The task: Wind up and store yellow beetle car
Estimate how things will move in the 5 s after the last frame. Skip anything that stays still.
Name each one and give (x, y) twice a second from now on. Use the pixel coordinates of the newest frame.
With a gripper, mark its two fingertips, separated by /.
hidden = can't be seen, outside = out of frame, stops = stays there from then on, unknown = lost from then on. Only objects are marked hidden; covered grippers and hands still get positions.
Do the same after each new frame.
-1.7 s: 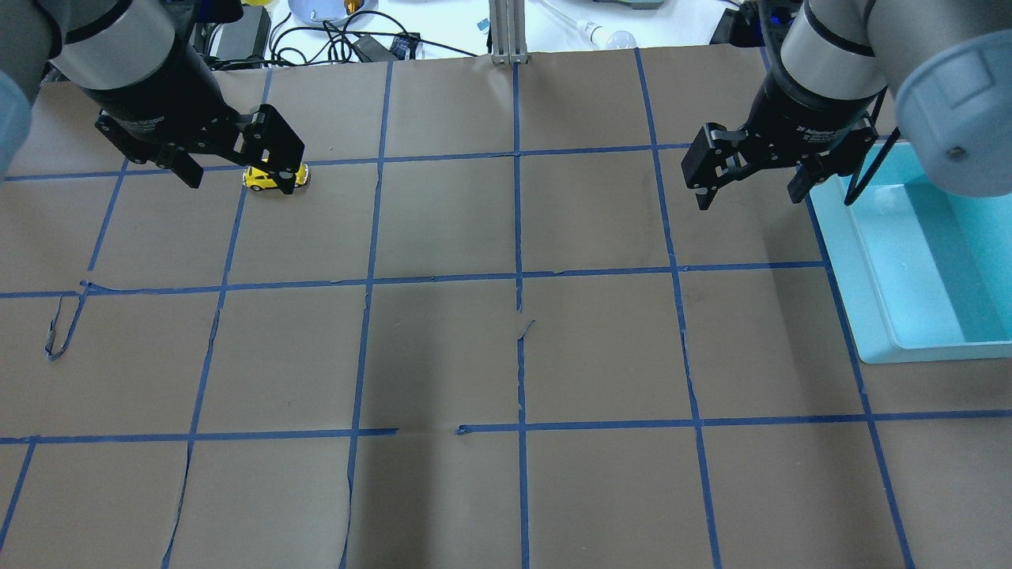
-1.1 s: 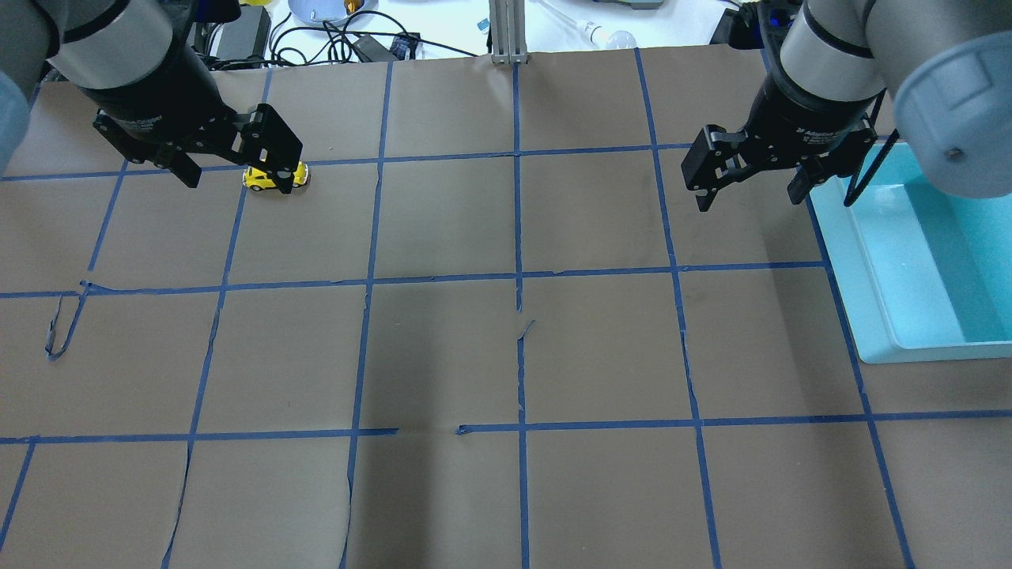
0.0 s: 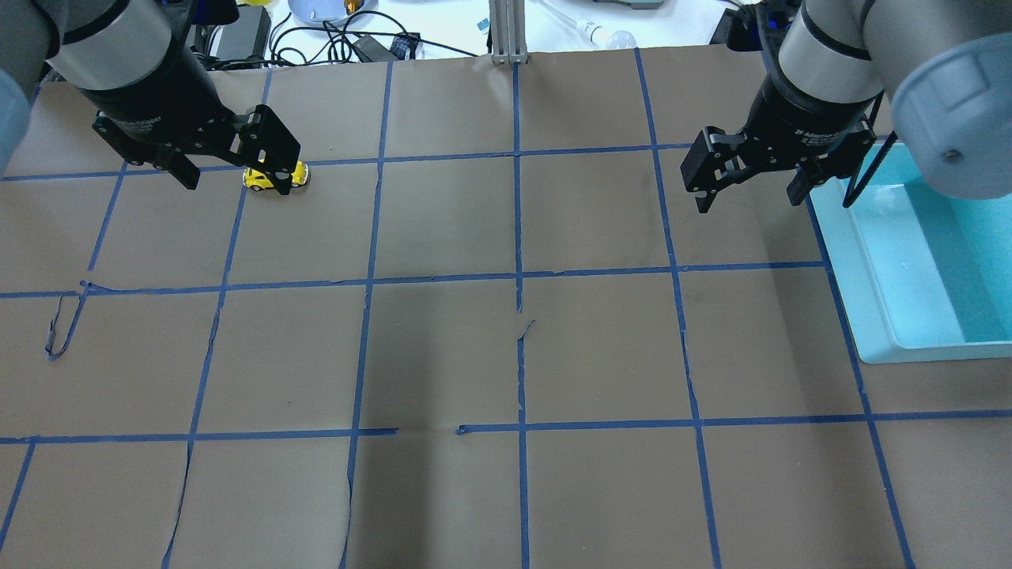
robot's left gripper: (203, 182)/(286, 186) (202, 183)/(285, 186) (203, 183)/(285, 187) (202, 183)/(284, 186) (203, 182)/(285, 186) (202, 181)/(283, 188) (215, 178)/(279, 203) (226, 165)/(251, 209) (248, 141)/(246, 188) (260, 129)/(253, 172) (274, 137)/(266, 177)

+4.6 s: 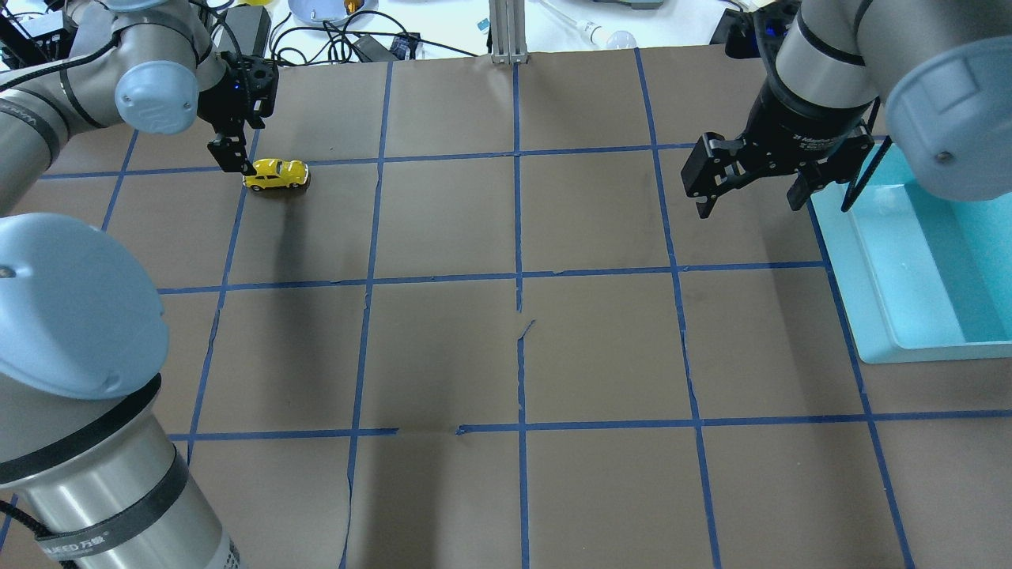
yellow beetle toy car: (275, 175) (275, 175) (275, 175) (275, 176) (275, 177) (275, 176) (274, 174) (272, 176) (262, 178) (252, 180) (244, 182)
robot's left gripper: (262, 129)/(255, 171) (275, 139)/(267, 179) (275, 150)/(268, 188) (275, 160)/(270, 186) (276, 165)/(272, 183) (274, 162)/(270, 180) (274, 160)/(270, 178) (274, 163)/(270, 181) (264, 166)/(259, 184) (253, 168)/(248, 186) (244, 169)/(239, 187)

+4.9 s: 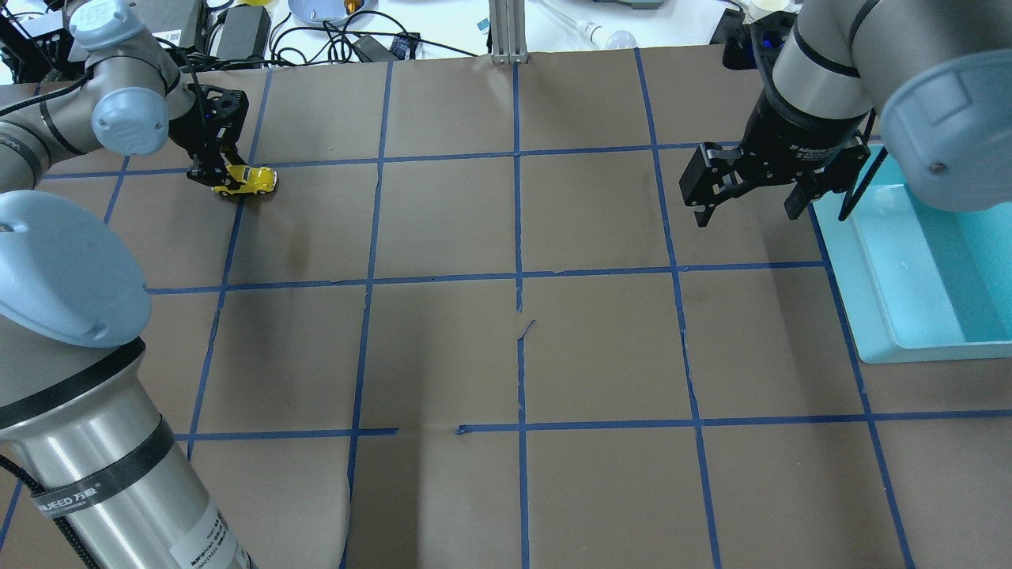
yellow beetle toy car: (245, 182) (240, 183) (237, 184) (235, 184) (232, 185) (226, 187) (223, 187) (221, 187) (221, 187) (219, 187) (212, 188)
robot's left gripper: (246, 169)/(241, 187) (241, 171)/(236, 189) (240, 173)/(235, 191) (236, 173)/(231, 191) (234, 173)/(229, 191) (228, 174)/(223, 192) (226, 174)/(220, 192) (225, 174)/(219, 192) (224, 174)/(219, 192) (220, 175)/(215, 193) (214, 176)/(208, 194)

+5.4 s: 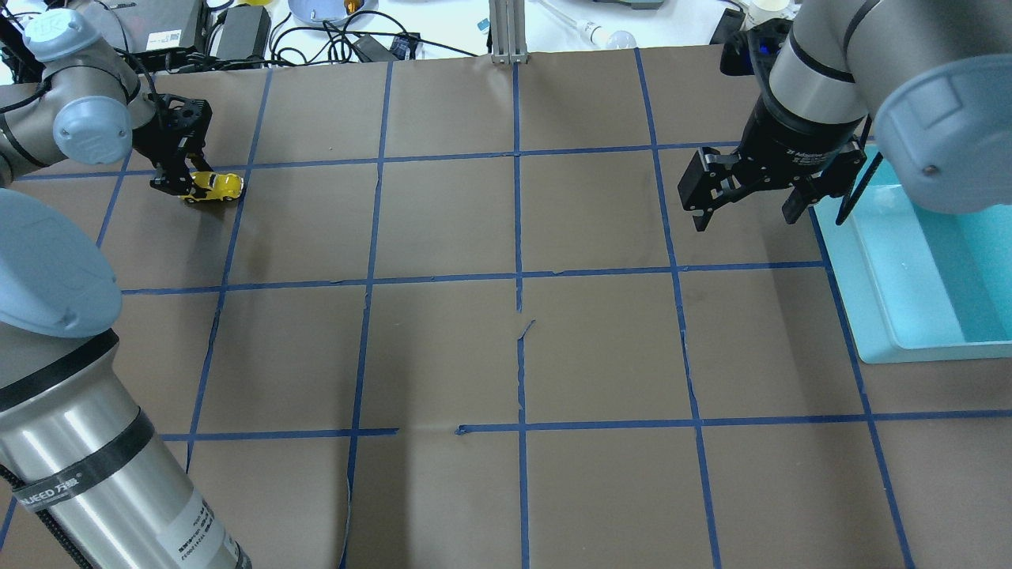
yellow beetle toy car: (212, 188) (260, 186) (380, 182) (523, 176) (609, 173) (631, 172) stops
robot's left gripper: (213, 176)/(208, 194) (212, 162)/(201, 199) (212, 162)/(201, 199) (211, 162)/(201, 199) (208, 159)/(199, 196) (214, 147)/(215, 184) (214, 131)/(239, 168) (230, 157)/(279, 182) (197, 181)/(263, 199) (156, 178)/(231, 198) (159, 194)/(245, 196)
robot's right gripper: (702, 224)/(784, 217) (702, 223)/(783, 216) (700, 222)/(782, 216) (701, 224)/(780, 219) (708, 206)/(787, 198) (694, 171)/(763, 153) (679, 167)/(725, 129) (655, 175)/(683, 134) (642, 193)/(661, 152) (632, 186)/(644, 144) (629, 186)/(638, 143)

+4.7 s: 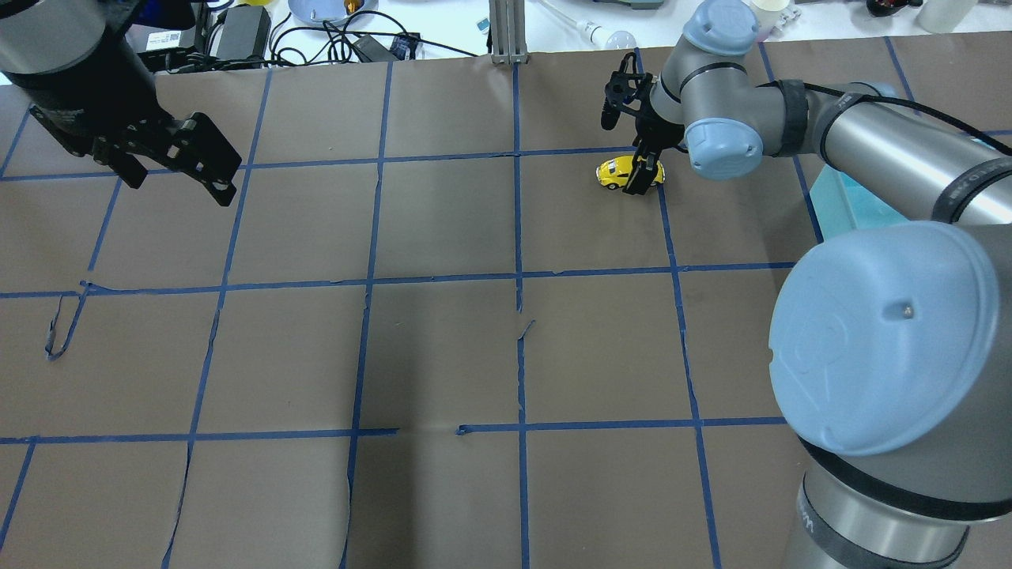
yellow beetle toy car: (631, 172) (631, 172) (635, 168) (650, 154) (713, 163) (812, 189) (911, 215) (930, 232) (917, 246) (905, 259) (903, 261)
robot's left gripper: (150, 182)/(230, 197) (177, 200)/(264, 190) (187, 180)/(272, 161) (186, 167)/(271, 149) (187, 162)/(271, 158) (194, 167)/(277, 164) stops
robot's right gripper: (630, 188)/(640, 145) (627, 185)/(635, 144) (628, 184)/(632, 157) (635, 173)/(639, 151) (712, 152)/(717, 129) (877, 154)/(873, 129) (957, 218)/(945, 193) (930, 258)/(918, 234) (919, 264)/(905, 235) (954, 239)/(945, 186) (991, 201)/outside

